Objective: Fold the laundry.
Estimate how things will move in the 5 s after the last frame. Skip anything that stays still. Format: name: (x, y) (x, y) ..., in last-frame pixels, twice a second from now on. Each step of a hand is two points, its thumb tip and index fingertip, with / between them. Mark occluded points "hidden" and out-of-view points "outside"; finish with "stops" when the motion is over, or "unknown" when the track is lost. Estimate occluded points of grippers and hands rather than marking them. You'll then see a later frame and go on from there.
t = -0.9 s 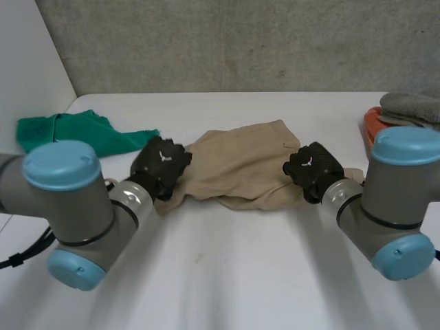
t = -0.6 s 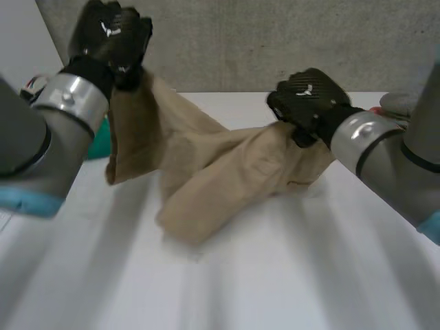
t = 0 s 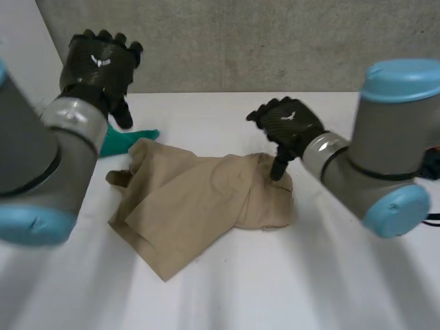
tan shorts: (198, 198) (198, 198) (203, 193) (216, 186) (219, 198) (220, 197) (223, 192) (205, 93) (226, 134) (248, 200) (236, 86)
left robot hand: (127, 126)/(138, 54) (183, 245)/(195, 189) (165, 196)/(170, 179) (140, 163)/(148, 142) (166, 225)/(177, 189) (171, 254)/(181, 232) (165, 210)/(171, 196) (112, 15)/(117, 3) (148, 108)/(154, 95) (158, 237)/(171, 220) (137, 55)/(146, 51)
right robot hand: (275, 178)/(248, 119) (283, 187)/(258, 140) (278, 160)/(270, 145) (310, 156)/(295, 143) (296, 181)/(282, 167) (295, 184)/(280, 170) (304, 189)/(290, 175) (308, 54)/(298, 36) (306, 141)/(296, 127) (337, 232)/(319, 220) (344, 50)/(329, 48)

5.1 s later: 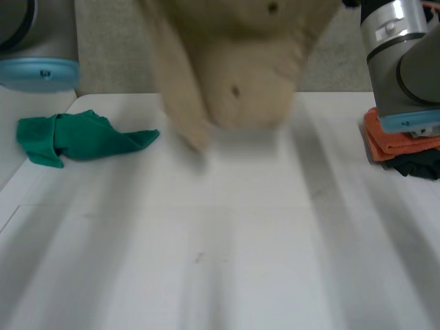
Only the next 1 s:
tan shorts: (232, 52) (214, 135) (225, 202)
left robot hand: (133, 0)/(141, 0) (147, 127)/(153, 114) (126, 244)/(140, 225)
right robot hand: (342, 0)/(329, 0) (285, 134)/(276, 120) (333, 227)/(314, 215)

